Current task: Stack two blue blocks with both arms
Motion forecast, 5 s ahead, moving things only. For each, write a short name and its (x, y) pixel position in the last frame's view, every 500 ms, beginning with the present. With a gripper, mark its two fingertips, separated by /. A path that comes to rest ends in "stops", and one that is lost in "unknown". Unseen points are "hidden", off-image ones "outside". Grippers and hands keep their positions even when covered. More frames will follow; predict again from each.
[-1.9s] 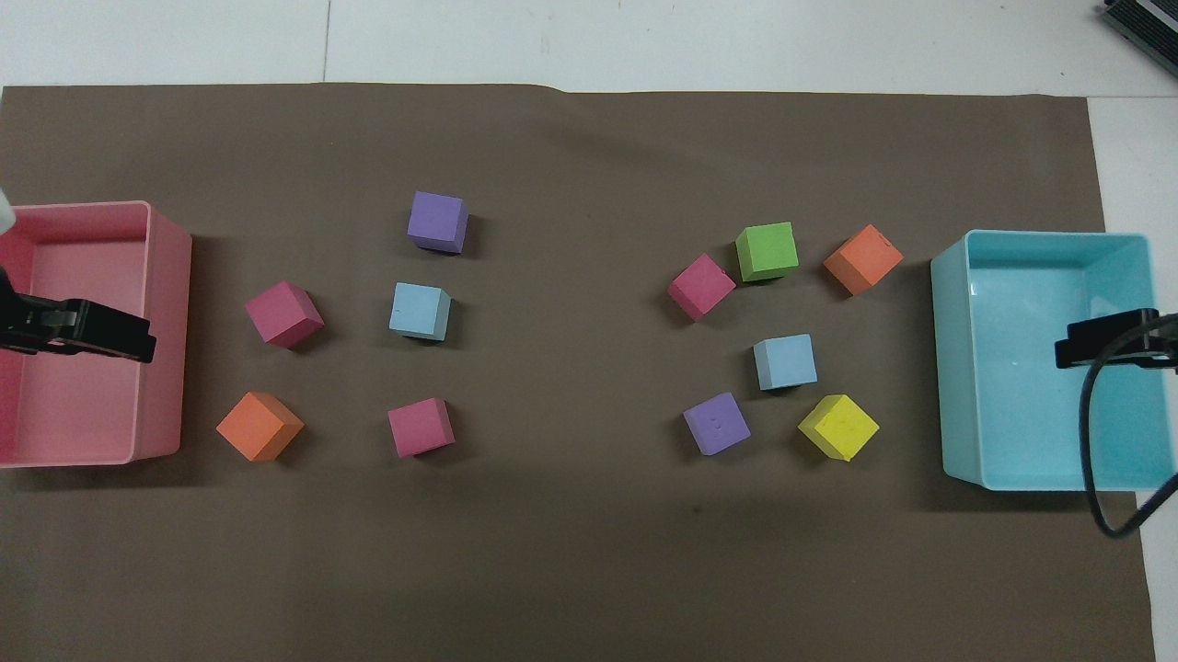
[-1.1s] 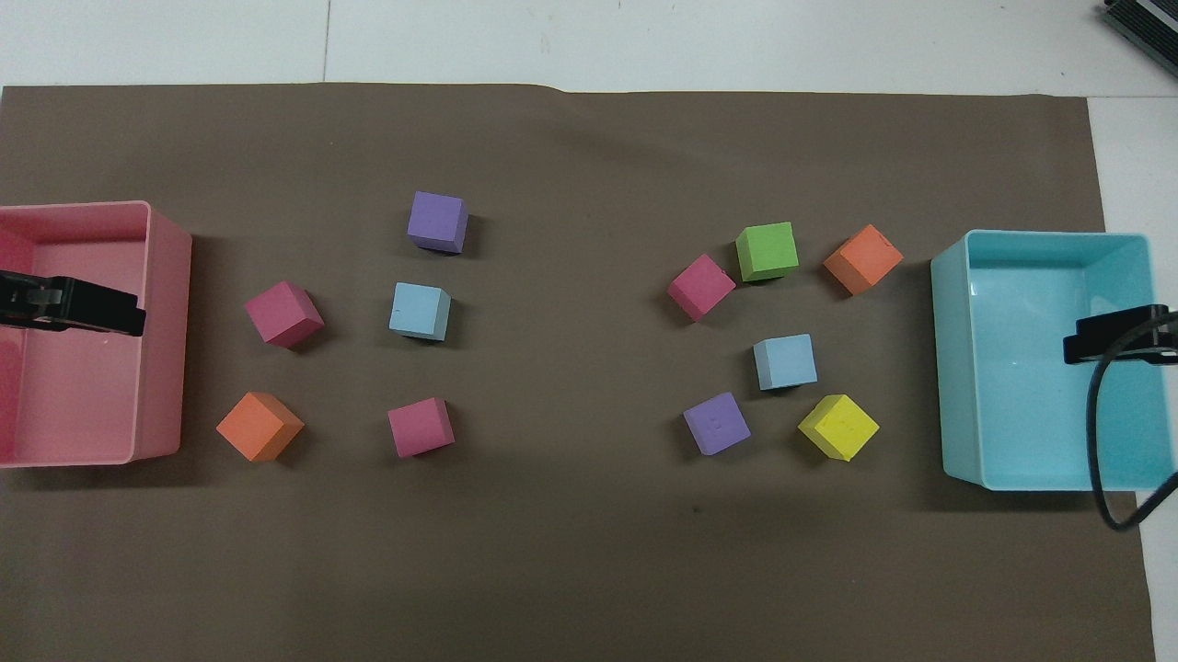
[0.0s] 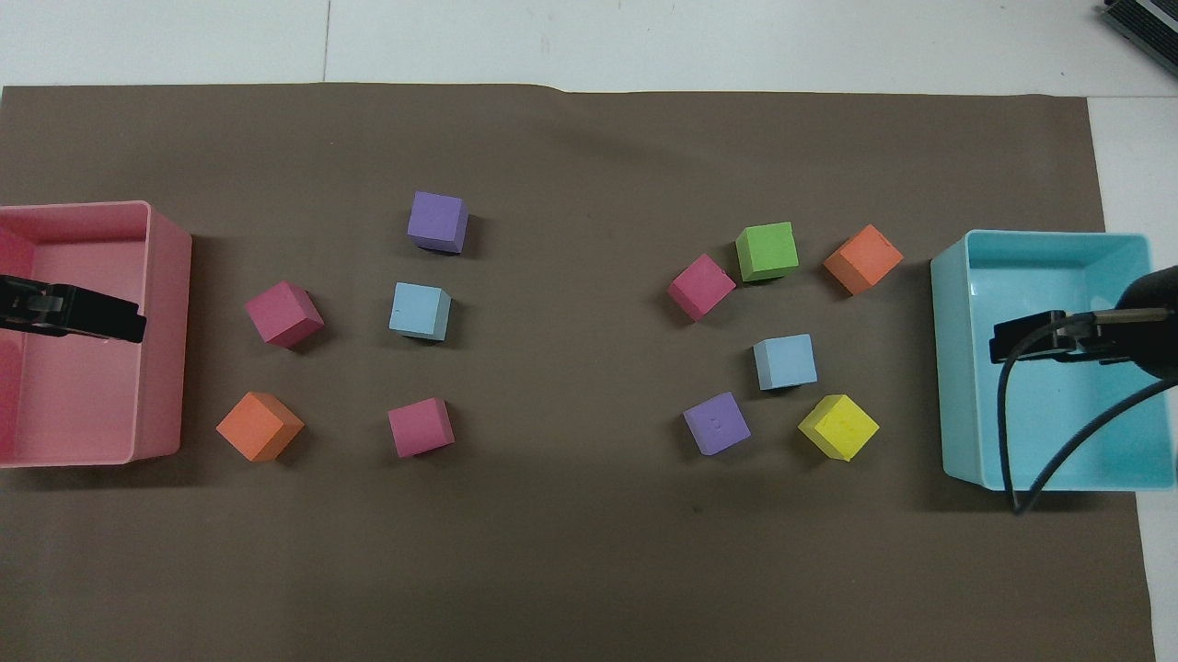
light blue block: (784, 360) (784, 360) (784, 360) (784, 360) (784, 360) (784, 360) (784, 360) (785, 360) (794, 342) (805, 335) (793, 316)
robot's left gripper: (130, 327)/(20, 316) (139, 324)/(32, 312) (144, 318)/(37, 305) stops
robot's right gripper: (1105, 351)/(1003, 350) (1014, 337)/(922, 342) (908, 316)/(829, 323) (862, 338)/(793, 341) (833, 343)/(768, 345) (818, 359)/(755, 362) (817, 367)/(755, 371) (803, 368)/(765, 372) (810, 349)/(770, 353) (842, 343)/(797, 347) (795, 325)/(749, 331)

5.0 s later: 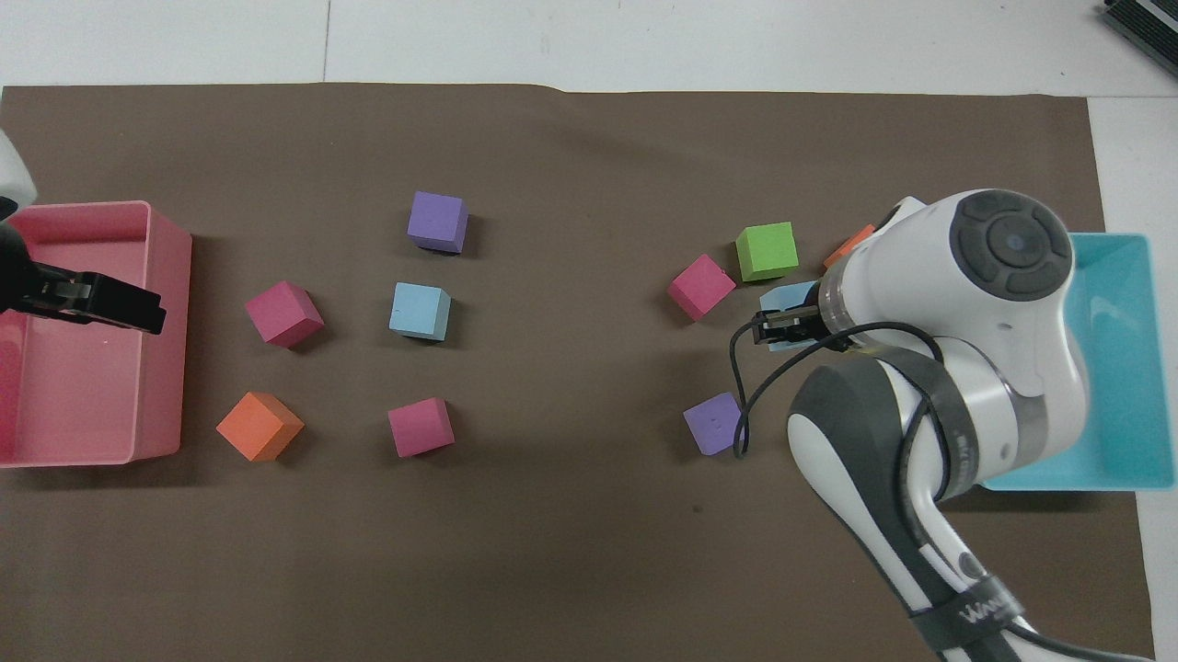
light blue block: (791, 314) (710, 314) hidden hidden hidden hidden hidden hidden hidden (567, 359) (567, 359)
robot's left gripper: (150, 319)/(43, 305) (150, 319)/(43, 305) (150, 319)/(43, 305) (150, 319)/(43, 305) (153, 319)/(46, 304) (153, 319)/(46, 304) (154, 290)/(46, 275) (184, 272)/(79, 254) (252, 255)/(157, 234) (340, 288)/(258, 267) (396, 309)/(324, 294)
robot's right gripper: (784, 325)/(737, 331) (669, 348)/(625, 353) (614, 355)/(572, 358) (598, 350)/(558, 352) (592, 352)/(552, 355) (595, 357)/(556, 362) (593, 358)/(555, 364) (589, 364)/(550, 368) (589, 367)/(553, 371) (605, 357)/(541, 363) (633, 332)/(564, 335)

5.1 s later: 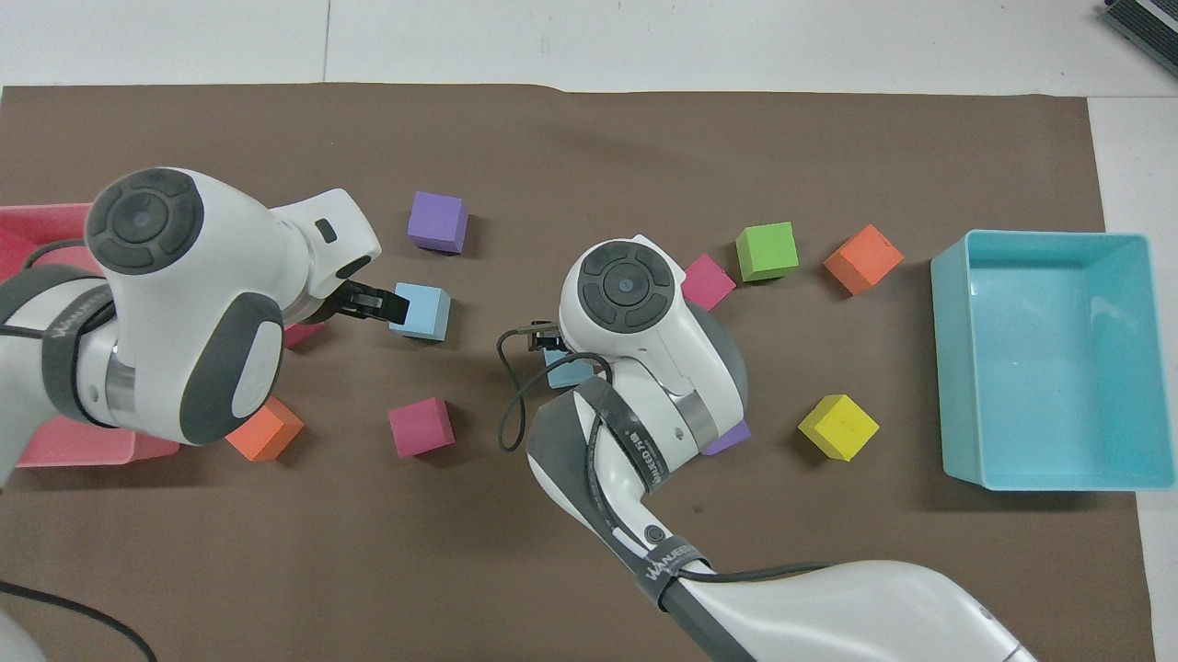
light blue block: (420, 311) (420, 311) (420, 311) (420, 311) (420, 311) (421, 311) (423, 313) (418, 312) (451, 320) (516, 334) (541, 336)
robot's left gripper: (404, 311)/(334, 297) (437, 308)/(370, 299) (442, 307)/(376, 300) (458, 314)/(397, 310) (457, 311)/(395, 308) (455, 307)/(392, 304) (450, 307)/(395, 305) (438, 306)/(398, 304) (467, 310)/(424, 310) (542, 322)/(498, 327) (570, 327)/(527, 334)
robot's right gripper: (646, 325)/(576, 327) (690, 303)/(623, 305) (681, 321)/(627, 318) (646, 338)/(637, 336) (642, 343)/(641, 343) (635, 351)/(634, 351) stops

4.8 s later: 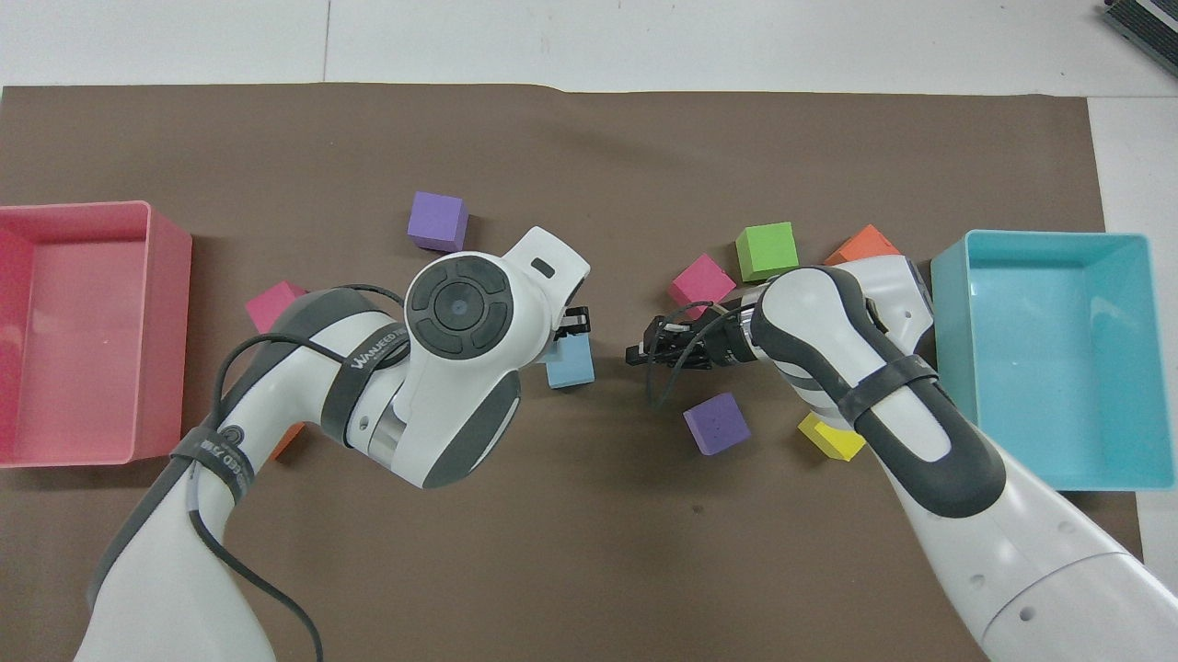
light blue block: (541, 336) hidden hidden hidden hidden hidden hidden hidden hidden (567, 357) (567, 357)
robot's left gripper: (566, 328)/(523, 334) (584, 335)/(542, 342) (586, 342)/(545, 349) (586, 346)/(545, 353) (584, 347)/(543, 355) (584, 347)/(543, 355) (586, 348)/(545, 355) (593, 347)/(539, 356) (600, 345)/(532, 356) (587, 340)/(516, 353) (474, 334)/(394, 339)

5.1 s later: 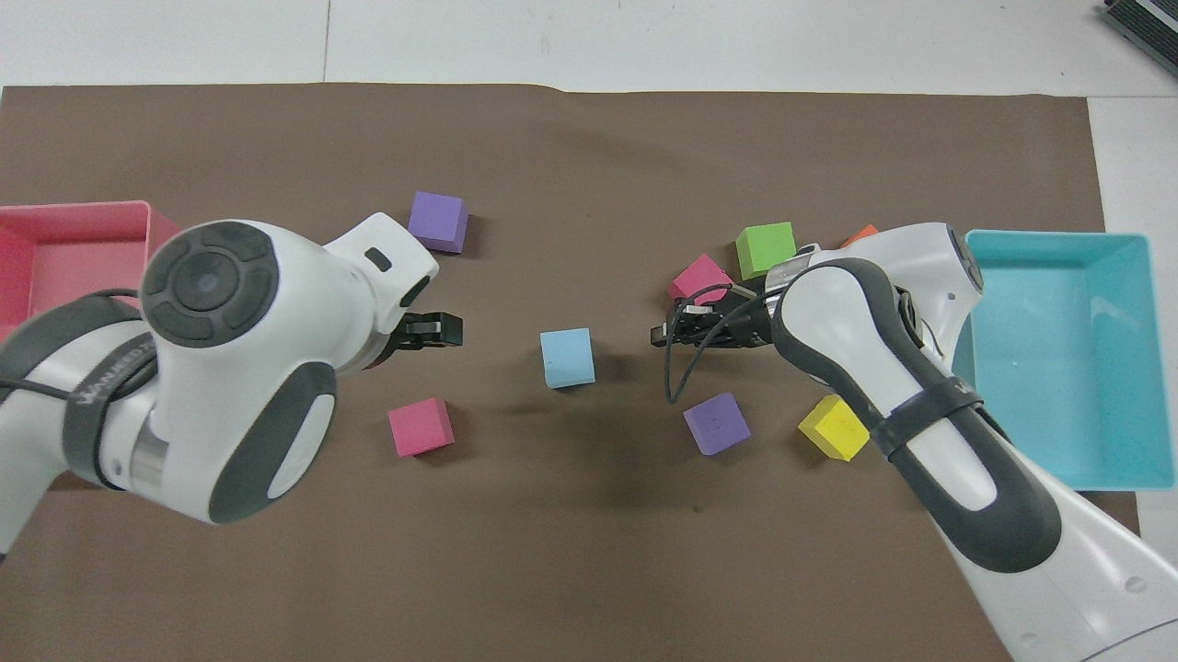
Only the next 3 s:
robot's left gripper: (437, 333)/(356, 336) (272, 300)/(181, 296) (159, 307)/(58, 298) (145, 317)/(43, 309) (128, 331)/(26, 326) (113, 320)/(6, 314) (113, 318)/(6, 311)
robot's right gripper: (655, 337)/(655, 337) (740, 316)/(705, 315) (854, 290)/(783, 302) (923, 278)/(840, 295) (1035, 294)/(939, 305) (1142, 315)/(1035, 319) (1173, 336)/(1063, 339)

